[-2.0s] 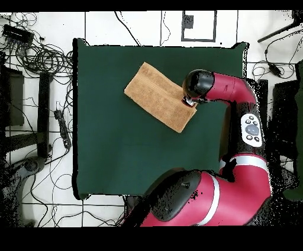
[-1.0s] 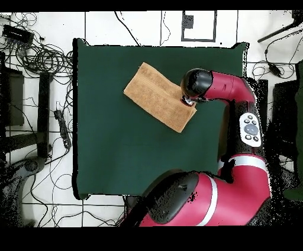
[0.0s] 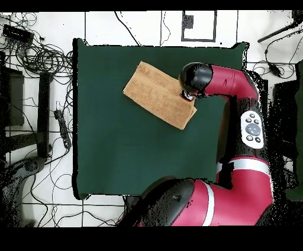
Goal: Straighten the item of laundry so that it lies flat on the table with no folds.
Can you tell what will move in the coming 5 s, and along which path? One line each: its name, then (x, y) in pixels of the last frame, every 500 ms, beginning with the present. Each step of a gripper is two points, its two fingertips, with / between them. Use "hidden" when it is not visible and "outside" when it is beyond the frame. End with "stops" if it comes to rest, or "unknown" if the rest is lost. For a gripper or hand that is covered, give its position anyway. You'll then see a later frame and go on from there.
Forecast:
gripper: (190, 93)/(190, 93) (190, 94)/(190, 94) (190, 94)/(190, 94) (189, 95)/(189, 95) (190, 94)/(190, 94) (190, 94)/(190, 94) (187, 95)/(187, 95) (186, 95)/(186, 95) (182, 91)/(182, 91) (180, 90)/(180, 90) (180, 90)/(180, 90)

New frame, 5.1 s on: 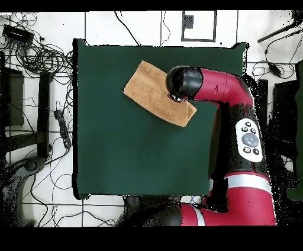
gripper: (180, 91)/(180, 91) (178, 92)/(178, 92) (179, 92)/(179, 92) (182, 91)/(182, 91) (181, 87)/(181, 87) (183, 87)/(183, 87) (183, 89)/(183, 89) (181, 89)/(181, 89) (180, 90)/(180, 90) (182, 95)/(182, 95) (181, 97)/(181, 97)

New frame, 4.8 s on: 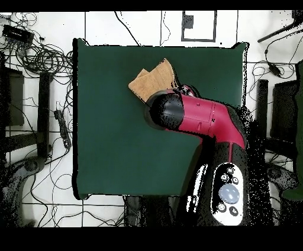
tan towel: (163, 93) (163, 94) (164, 94) (164, 95) (163, 96) (162, 97) (162, 98) (162, 99) stops
gripper: (181, 96)/(181, 96) (181, 98)/(181, 98) (182, 99)/(182, 99) (179, 100)/(179, 100) (173, 103)/(173, 103) (172, 110)/(172, 110) (171, 113)/(171, 113) (171, 115)/(171, 115) (171, 121)/(171, 121) (167, 124)/(167, 124) (167, 128)/(167, 128)

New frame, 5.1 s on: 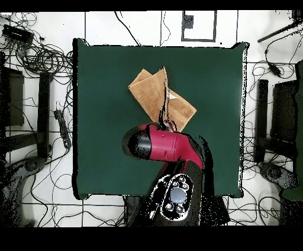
tan towel: (161, 101) (161, 101) (161, 102) (161, 103) (161, 104) (162, 105) (161, 107) stops
gripper: (167, 128)/(167, 128) (166, 130)/(166, 130) (161, 132)/(161, 132) (158, 135)/(158, 135) (160, 139)/(160, 139) (163, 140)/(163, 140) (158, 142)/(158, 142) (157, 147)/(157, 147) stops

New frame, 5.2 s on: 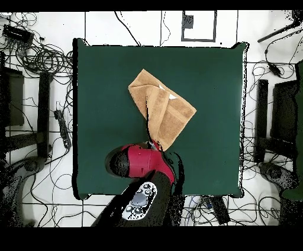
gripper: (156, 148)/(156, 148) (155, 146)/(155, 146) (153, 146)/(157, 144) (151, 147)/(158, 143) (149, 145)/(157, 142) (144, 153)/(153, 150) (141, 156)/(151, 154) (148, 150)/(158, 148) (156, 142)/(167, 141) (155, 140)/(166, 140) (156, 134)/(167, 134)

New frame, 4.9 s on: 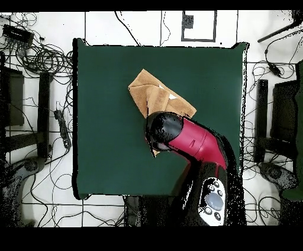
gripper: (156, 136)/(166, 135) (158, 128)/(168, 128) (159, 122)/(168, 121) (159, 117)/(169, 116) (160, 110)/(169, 109) (160, 102)/(170, 101) (161, 101)/(171, 100) (166, 101)/(175, 101) (167, 102)/(176, 102) (165, 106)/(174, 106) (165, 105)/(174, 105)

